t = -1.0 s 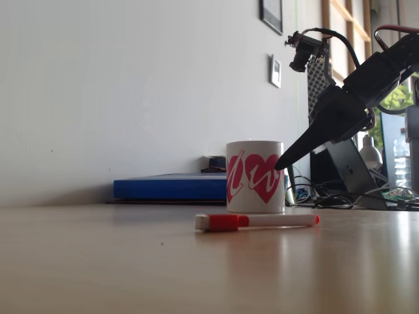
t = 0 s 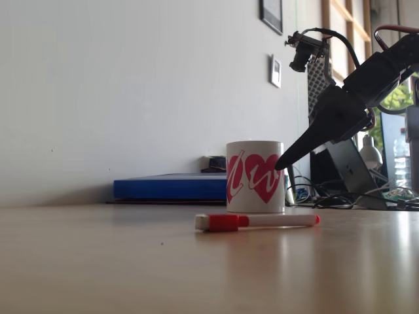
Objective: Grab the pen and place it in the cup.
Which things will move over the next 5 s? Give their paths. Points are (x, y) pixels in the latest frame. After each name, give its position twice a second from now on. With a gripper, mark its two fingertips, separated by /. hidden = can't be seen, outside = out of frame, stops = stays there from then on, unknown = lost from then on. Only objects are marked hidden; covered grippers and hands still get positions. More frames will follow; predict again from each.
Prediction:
red and white marker pen: (257, 222) (257, 222) (257, 222) (257, 222) (257, 222) (257, 222) (257, 222) (257, 222) (257, 222) (273, 223) (260, 172)
gripper: (274, 165)/(274, 165) (274, 165)/(274, 165) (272, 167)/(273, 159) (293, 186)/(280, 173) (261, 168)/(236, 166) (283, 192)/(258, 194) (314, 193)/(270, 196) (291, 225)/(250, 222) (297, 238)/(259, 237) (295, 235)/(290, 235) (279, 225)/(275, 225)

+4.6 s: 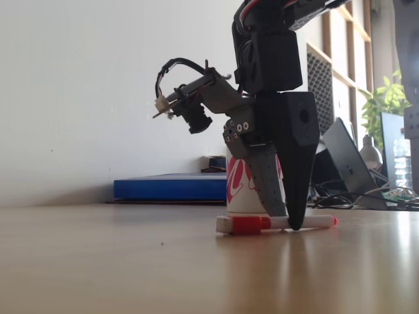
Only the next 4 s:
red and white marker pen: (276, 224) (256, 159) (236, 94) (236, 103) (242, 115) (248, 122) (252, 143) (253, 159) (254, 173)
gripper: (295, 235)/(290, 235) (251, 192)/(247, 192) (229, 92)/(230, 92) (235, 115)/(237, 114) (240, 119)/(242, 118) (244, 126)/(247, 126) (250, 147)/(253, 146) (252, 150)/(255, 150) (248, 150)/(269, 148)

